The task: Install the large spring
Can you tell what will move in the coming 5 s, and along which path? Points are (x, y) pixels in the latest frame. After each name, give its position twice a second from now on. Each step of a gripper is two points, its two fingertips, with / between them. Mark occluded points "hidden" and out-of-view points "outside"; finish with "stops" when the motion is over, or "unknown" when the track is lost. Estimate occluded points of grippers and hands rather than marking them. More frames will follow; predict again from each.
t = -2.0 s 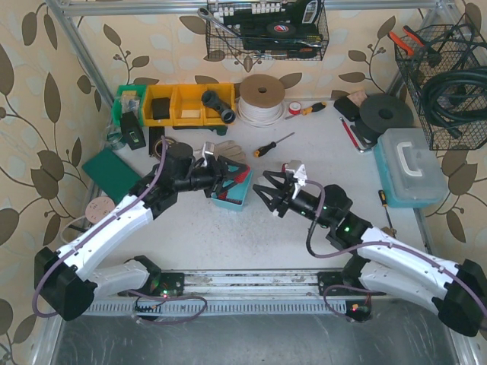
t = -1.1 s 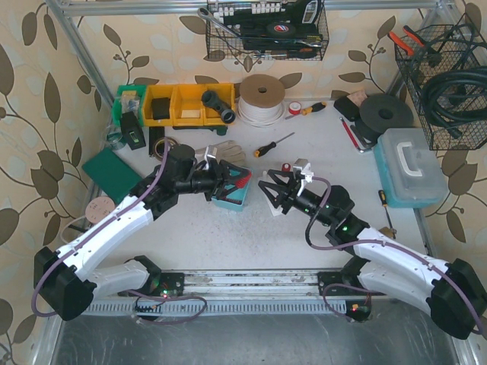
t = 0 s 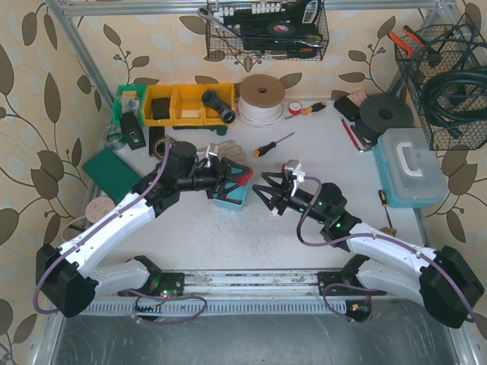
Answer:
large red spring: (245, 178) (246, 178) (248, 179) (249, 179) (250, 177) (267, 159) (283, 153) (286, 152) (288, 153) stops
robot's left gripper: (243, 182)/(249, 171) (243, 183)/(250, 172) (247, 184)/(253, 173) (247, 184)/(253, 173) (237, 180)/(246, 162) (242, 175)/(246, 164) (273, 167)/(274, 160) (281, 162)/(281, 155) (283, 162)/(285, 156) (290, 157)/(292, 151) (293, 155)/(293, 152)
robot's right gripper: (254, 187)/(262, 176) (245, 181)/(253, 169) (244, 180)/(250, 170) (245, 177)/(249, 172) (246, 175)/(250, 171) (268, 154)/(271, 154) (287, 146)/(286, 148) (290, 144)/(289, 147) (294, 144)/(292, 146) (294, 145)/(293, 147) (298, 145)/(296, 148)

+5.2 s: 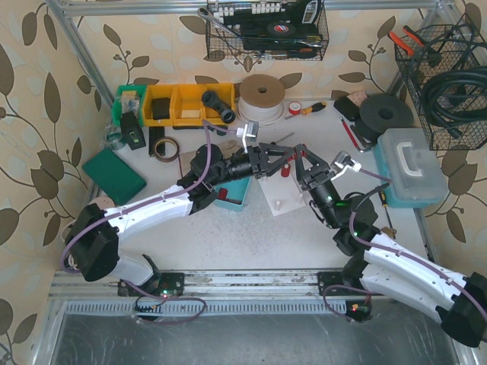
large red spring: (292, 154) (287, 152) (282, 151) (278, 155) (279, 163) (279, 168) (277, 171) stops
robot's left gripper: (292, 156)/(293, 151) (292, 155)/(293, 153) (283, 157)/(286, 154) (269, 165)/(271, 164) (271, 168)/(272, 167) (272, 168)/(273, 166) (271, 171)/(272, 169) stops
robot's right gripper: (298, 146)/(296, 149) (299, 147)/(297, 149) (306, 144)/(306, 151) (289, 166)/(289, 168) (290, 176)/(286, 174) (284, 175)/(280, 173) (283, 173)/(281, 171) (281, 171)/(280, 170) stops

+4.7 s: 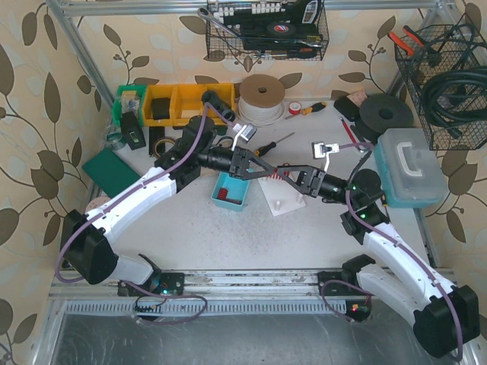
large red spring: (278, 173) (277, 174) (277, 174) (278, 174) hidden hidden hidden (265, 170) stops
robot's left gripper: (272, 172)/(273, 171) (272, 170)/(274, 169) (270, 171)/(275, 168) (237, 176)/(248, 176) (219, 200)/(234, 199) (210, 194)/(226, 192) stops
robot's right gripper: (279, 171)/(277, 170) (278, 171)/(278, 170) (278, 173)/(279, 173) (281, 171)/(287, 170) (267, 161)/(275, 159) (260, 159)/(267, 157) (260, 166)/(267, 163) (262, 170)/(268, 167) stops

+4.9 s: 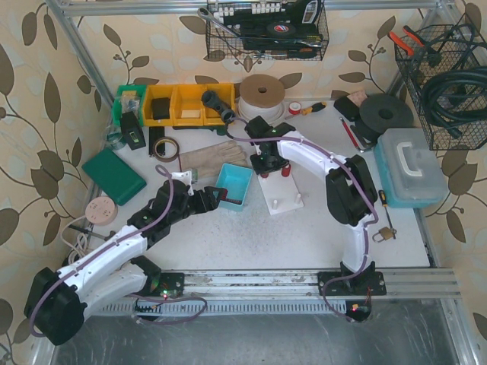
thin dark red spring: (232, 201) (232, 201) (232, 201) (232, 201) (232, 201) (232, 201) (232, 201) (228, 199) (223, 198) (219, 196) (215, 197)
robot's left gripper: (206, 195)/(223, 191) (206, 195)/(223, 191) (207, 196)/(224, 192) (202, 195)/(220, 191) (190, 203)/(208, 198) (191, 206)/(211, 203) (188, 203)/(207, 199) stops
robot's right gripper: (261, 171)/(268, 169) (261, 174)/(268, 173) (263, 179)/(276, 176) (258, 171)/(272, 169) (244, 192)/(258, 189) (238, 183)/(251, 180) (235, 171)/(244, 161) (238, 172)/(245, 163) (239, 167)/(239, 166) (243, 171)/(244, 171) (244, 181)/(249, 179)

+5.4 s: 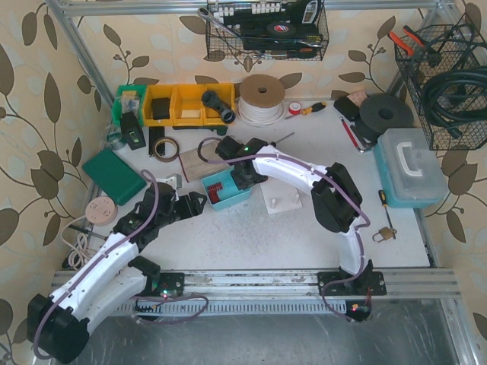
large red spring: (215, 188) (215, 188) (215, 188) (216, 189) (221, 189) hidden hidden hidden hidden (231, 175) (236, 178)
robot's left gripper: (187, 203)/(205, 198) (176, 205)/(195, 197) (178, 209)/(197, 201) (178, 208)/(197, 200) (178, 207)/(197, 199) (178, 207)/(197, 199) (178, 206)/(197, 198) (178, 206)/(197, 198) (180, 200)/(199, 192) (207, 164)/(216, 154) (238, 175)/(240, 165)
robot's right gripper: (246, 183)/(255, 179) (213, 180)/(228, 172) (209, 188)/(224, 181) (215, 189)/(230, 183) (220, 189)/(236, 183) (213, 187)/(234, 178) (215, 188)/(233, 179) (220, 188)/(231, 182) (222, 185)/(233, 178) (226, 186)/(233, 173) (233, 189)/(238, 173)

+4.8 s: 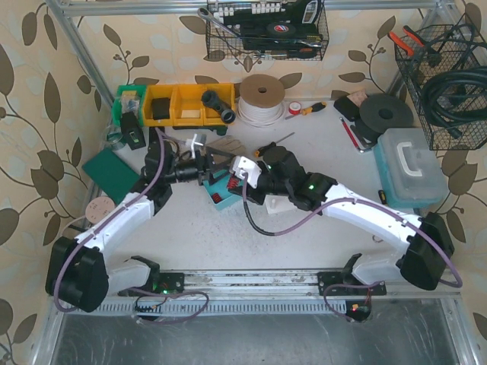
large red spring: (234, 181) (239, 174) (242, 171) (242, 172) (241, 175) (242, 171) (236, 177) (232, 193) (236, 202) (239, 203) (241, 205)
robot's left gripper: (232, 168)/(235, 157) (241, 179)/(242, 169) (242, 181)/(242, 174) (243, 181)/(243, 177) (243, 183)/(244, 179) (243, 175)/(245, 172) (235, 185)/(239, 183) (228, 194)/(234, 194) (232, 207)/(239, 209) (236, 206)/(242, 209) (239, 210)/(245, 213)
robot's right gripper: (230, 189)/(235, 174) (235, 183)/(241, 167) (238, 181)/(243, 165) (238, 182)/(243, 166) (237, 184)/(243, 168) (243, 193)/(256, 162) (254, 186)/(275, 161) (267, 165)/(289, 158) (264, 169)/(282, 174) (259, 174)/(275, 184) (245, 185)/(258, 195)

